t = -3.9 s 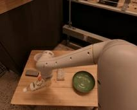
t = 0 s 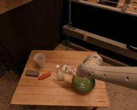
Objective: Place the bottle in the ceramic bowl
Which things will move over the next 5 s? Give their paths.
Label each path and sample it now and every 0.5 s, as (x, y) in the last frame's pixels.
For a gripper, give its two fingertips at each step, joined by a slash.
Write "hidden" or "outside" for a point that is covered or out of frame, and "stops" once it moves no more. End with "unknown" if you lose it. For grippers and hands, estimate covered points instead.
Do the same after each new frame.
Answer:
clear plastic bottle with white cap: (70, 70) (69, 69) (71, 68) (73, 66) (74, 65) (76, 64) (78, 62) (80, 61) (81, 59) (83, 58) (85, 57)
robot's right gripper: (77, 71)/(77, 70) (76, 71)/(76, 70) (77, 69)/(77, 68) (90, 62)/(90, 61) (110, 54)/(111, 53) (115, 58)/(116, 57) (112, 66)/(112, 65) (109, 64)/(110, 58) (103, 64)/(103, 60) (99, 62)/(99, 57) (100, 60)/(98, 52)

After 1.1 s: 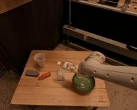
clear plastic bottle with white cap: (71, 68) (73, 66) (75, 65) (77, 63) (78, 62) (80, 61) (82, 59) (84, 58) (85, 56) (87, 55) (89, 54)
robot's right gripper: (78, 68)/(79, 67) (95, 59)/(96, 58) (113, 55)/(113, 54) (114, 59)/(114, 58) (111, 66)/(111, 64) (109, 64)/(109, 59) (103, 64)/(103, 59) (98, 61)/(98, 57) (98, 59)/(97, 52) (97, 56)/(96, 50) (97, 55)/(96, 49)

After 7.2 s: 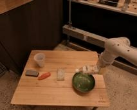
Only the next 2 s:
clear plastic bottle with white cap: (90, 70) (87, 73) (87, 75) (86, 78) (85, 77)
robot's right gripper: (97, 69)/(97, 67) (95, 71)/(94, 70) (95, 74)/(94, 72) (93, 76)/(92, 74) (94, 80)/(89, 70)

